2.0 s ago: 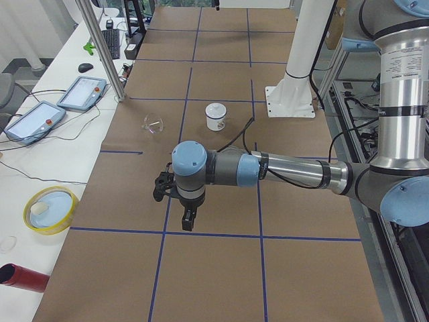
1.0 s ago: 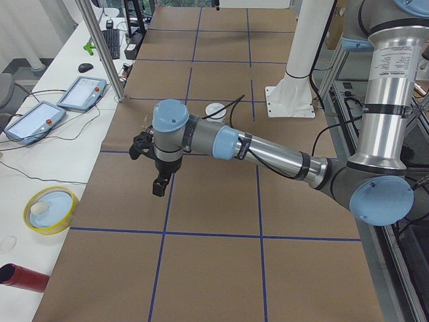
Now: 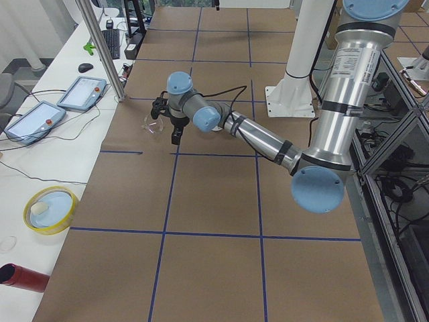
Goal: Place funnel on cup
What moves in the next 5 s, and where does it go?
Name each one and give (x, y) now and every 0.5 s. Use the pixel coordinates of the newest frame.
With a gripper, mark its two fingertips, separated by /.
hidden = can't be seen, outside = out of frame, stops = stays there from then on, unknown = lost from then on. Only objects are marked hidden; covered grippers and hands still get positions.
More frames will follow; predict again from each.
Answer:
white round lid: hidden hidden (216, 110) (216, 110) (216, 110) (216, 110) (216, 110) (215, 106) (216, 104) (220, 124) (222, 137)
robot's left gripper: (179, 142)/(185, 126) (203, 120)/(202, 105) (214, 113)/(212, 100) (217, 114)/(216, 101) (218, 114)/(216, 102) (218, 112)/(216, 100) (217, 111)/(216, 101) (218, 108)/(217, 103) (217, 103)/(217, 98) (222, 122)/(223, 116) (223, 140)/(224, 135)

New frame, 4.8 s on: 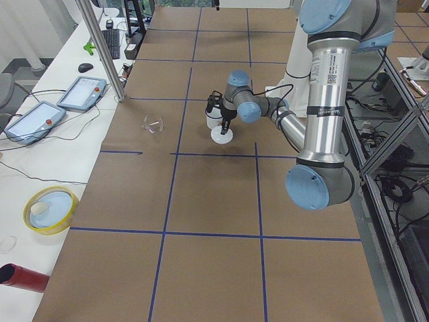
white round lid: (222, 135) (222, 140) stops
clear glass funnel: (153, 124) (153, 124) (153, 124) (153, 124) (153, 124) (153, 124) (153, 124) (153, 124) (152, 125) (159, 116) (170, 100)
robot's left gripper: (223, 134)/(224, 129) (224, 142)/(225, 137) (224, 144)/(225, 139) (223, 144)/(225, 135) (212, 130)/(210, 115) (187, 118)/(178, 103) (161, 117)/(150, 104) (153, 124)/(143, 112) (149, 122)/(145, 117) (146, 111)/(145, 111) (153, 88)/(152, 88)

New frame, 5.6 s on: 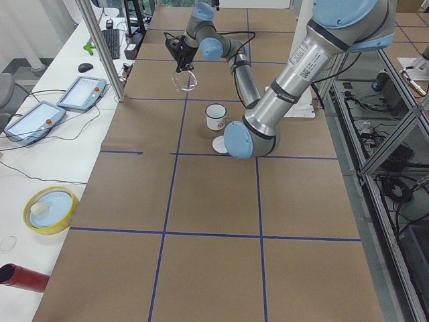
clear glass funnel: (184, 80) (197, 90) (210, 99) (214, 103) (215, 107) hidden hidden hidden (216, 108) stops
robot's left gripper: (178, 73)/(178, 73) (198, 82)/(198, 81) (210, 93)/(209, 92) (211, 102)/(211, 101) (214, 103)/(214, 103) (215, 104)/(214, 100) (210, 111)/(211, 99) (190, 143)/(197, 130) (186, 206)/(199, 188) (202, 240)/(212, 218) (211, 241)/(219, 217)

